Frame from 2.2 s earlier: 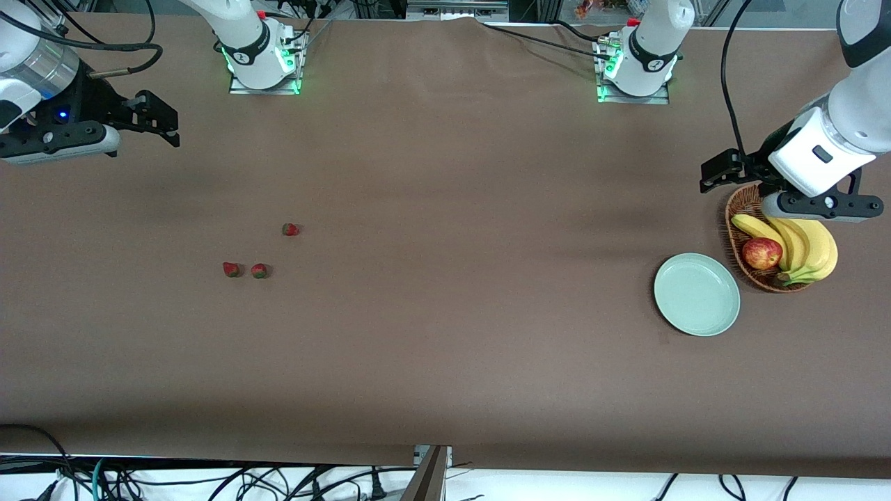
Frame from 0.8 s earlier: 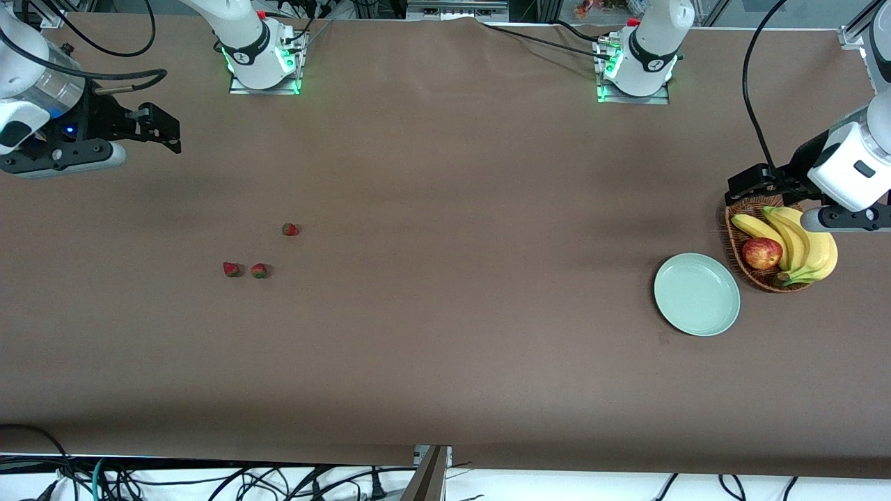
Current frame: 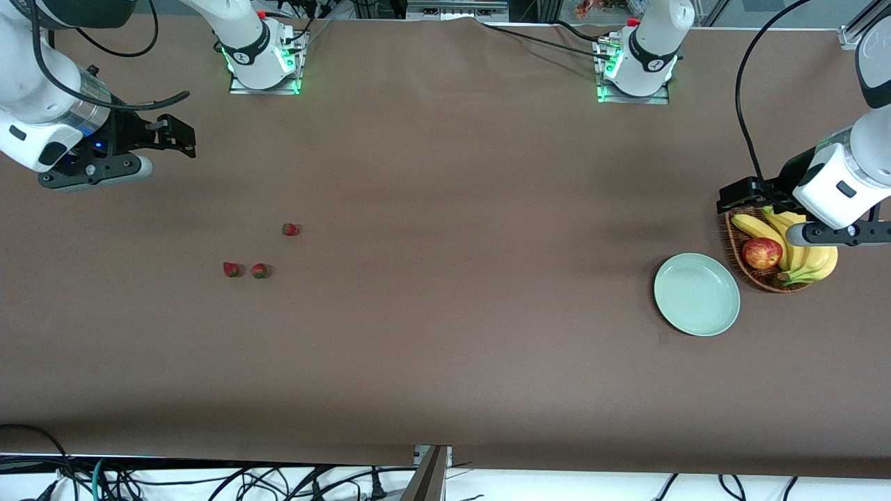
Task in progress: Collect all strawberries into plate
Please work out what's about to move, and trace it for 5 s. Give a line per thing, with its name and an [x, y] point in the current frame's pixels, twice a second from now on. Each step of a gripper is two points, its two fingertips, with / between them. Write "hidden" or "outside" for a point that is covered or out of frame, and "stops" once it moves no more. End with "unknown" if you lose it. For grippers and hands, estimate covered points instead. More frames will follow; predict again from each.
red strawberry: [290, 230] [290, 230] [290, 230] hidden hidden hidden hidden hidden hidden [597, 238] [604, 242]
robot's left gripper: [718, 208]/[770, 208] [725, 213]/[777, 212] [726, 217]/[778, 216] [742, 220]/[793, 216] [742, 221]/[792, 218] [738, 221]/[789, 218] [739, 222]/[790, 218] [740, 226]/[790, 223] [706, 263]/[753, 261] [671, 297]/[712, 295] [647, 295]/[687, 294]
robot's right gripper: [137, 164]/[190, 154] [240, 234]/[279, 225] [257, 241]/[294, 234] [269, 237]/[301, 232] [276, 234]/[296, 231] [280, 237]/[292, 235] [329, 257]/[343, 256] [418, 263]/[432, 264] [506, 252]/[519, 254] [590, 205]/[608, 211] [582, 210]/[605, 220]

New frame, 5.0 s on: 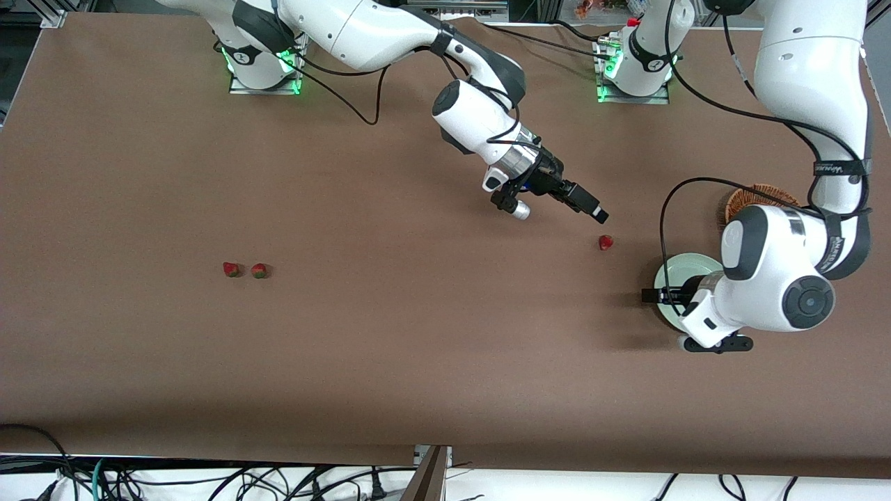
red strawberry: [604, 242] [604, 242] [604, 242] hidden hidden hidden hidden hidden hidden hidden [689, 274]
robot's left gripper: [645, 294]/[685, 294] [614, 273]/[651, 275] [600, 256]/[636, 258] [589, 245]/[625, 247] [588, 248]/[623, 250] [591, 242]/[626, 244] [593, 243]/[624, 245] [593, 240]/[622, 242] [597, 240]/[609, 241] [605, 248]/[616, 249] [660, 268]/[671, 271]
robot's right gripper: [582, 210]/[605, 220] [571, 229]/[597, 233] [527, 269]/[563, 260] [499, 276]/[539, 264] [406, 260]/[451, 247] [291, 201]/[342, 188] [191, 187]/[243, 174] [169, 205]/[219, 196] [217, 243]/[259, 235] [247, 254]/[281, 247] [247, 262]/[280, 255]

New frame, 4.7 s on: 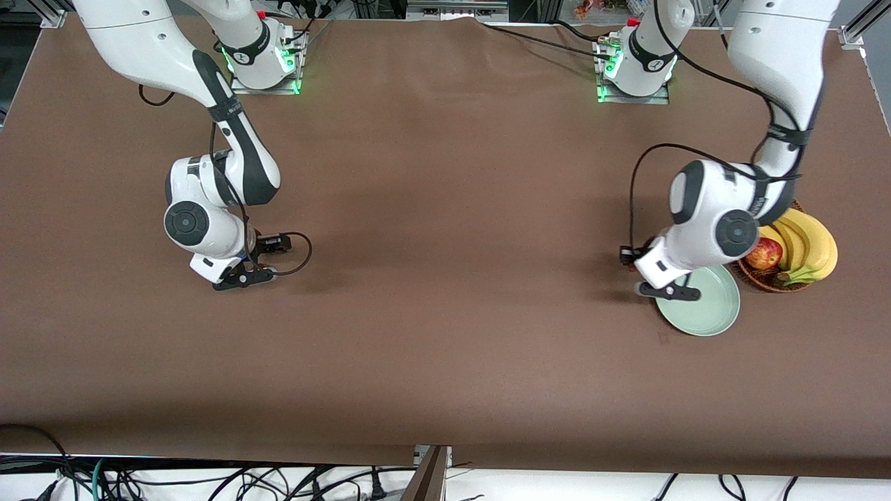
red strawberry: hidden [689, 274] [675, 282] [665, 288] stops
red strawberry: hidden [259, 270] [259, 270] [259, 270] [263, 267] [280, 259] [308, 250] [369, 236] [431, 233] [494, 237] [553, 240]
robot's left gripper: [624, 260]/[636, 262] [681, 270]/[692, 273] [686, 282]/[713, 289] [679, 290]/[718, 299] [664, 290]/[702, 300] [675, 293]/[716, 304] stops
robot's right gripper: [248, 256]/[281, 250] [243, 269]/[276, 261] [245, 273]/[270, 267] [249, 278]/[265, 274] [253, 278]/[264, 275] [263, 271]/[275, 268] [298, 259]/[311, 258] [361, 240]/[373, 241] [441, 241]/[451, 246] [526, 236]/[535, 244] [535, 233]/[553, 252]

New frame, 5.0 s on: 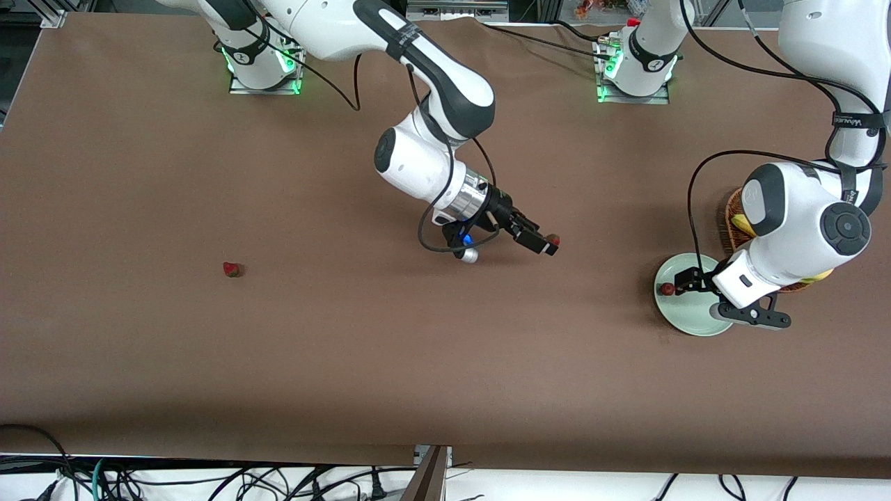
red strawberry: [553, 241] [562, 229] [567, 218] hidden hidden hidden hidden hidden hidden [690, 277] [681, 276]
robot's left gripper: [677, 291]/[717, 298] [639, 271]/[676, 281] [598, 250]/[634, 253] [566, 227]/[601, 230] [557, 215]/[591, 220] [555, 213]/[577, 216] [566, 218]/[577, 220] [630, 253]/[643, 256] [680, 263]/[692, 266] [683, 272]/[700, 277] [679, 280]/[717, 290]
robot's right gripper: [537, 232]/[554, 251] [487, 242]/[509, 266] [378, 245]/[409, 260] [276, 255]/[314, 256] [214, 270]/[252, 262] [198, 271]/[234, 260] [203, 271]/[234, 261] [211, 269]/[238, 261] [217, 267]/[237, 262] [222, 266]/[234, 263] [230, 266]/[242, 262]

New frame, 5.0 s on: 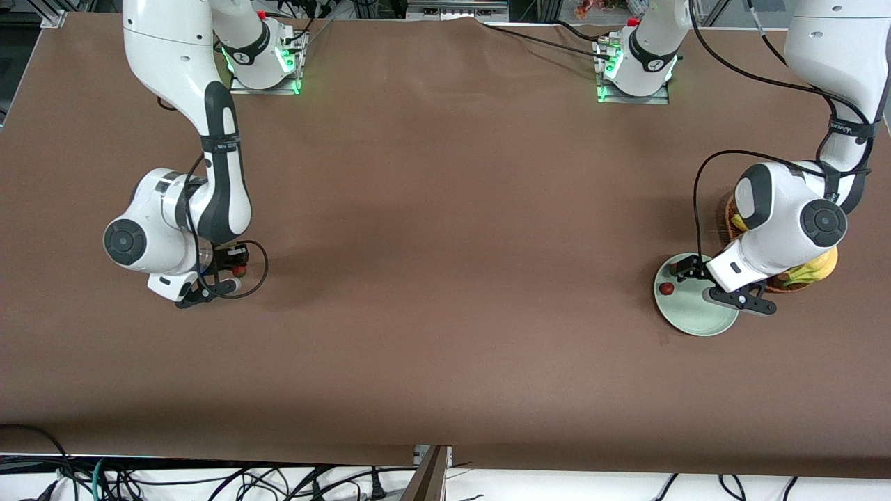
robot's left gripper: [679, 278]/[717, 288] [658, 279]/[697, 291] [624, 273]/[663, 280] [619, 269]/[658, 276] [622, 267]/[659, 272] [616, 265]/[654, 271] stops
robot's right gripper: [230, 266]/[242, 262] [237, 257]/[249, 254] [267, 238]/[281, 237] [325, 219]/[339, 220] [366, 210]/[379, 213] [413, 213]/[425, 219] [448, 215]/[459, 224] [479, 217]/[489, 226] [496, 218]/[506, 226] [524, 218]/[533, 227] [536, 215]/[545, 223]

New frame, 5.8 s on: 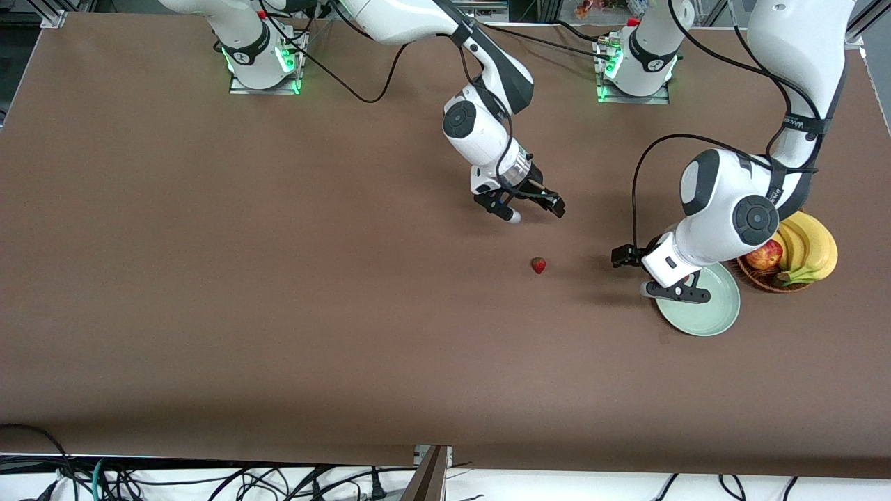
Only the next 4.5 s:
robot's left gripper: [615, 263]/[652, 269] [594, 265]/[631, 273] [559, 265]/[595, 275] [525, 258]/[560, 268] [514, 256]/[549, 265] [517, 252]/[552, 259] [526, 255]/[541, 257] [558, 272]/[559, 272] [551, 270]/[564, 270] [515, 265]/[549, 265]
robot's right gripper: [549, 207]/[562, 214] [520, 201]/[549, 217] [426, 202]/[462, 223] [326, 214]/[368, 228] [229, 193]/[278, 194] [230, 202]/[282, 201] [205, 211]/[256, 206] [151, 185]/[204, 177] [110, 148]/[167, 141] [109, 154]/[166, 147]

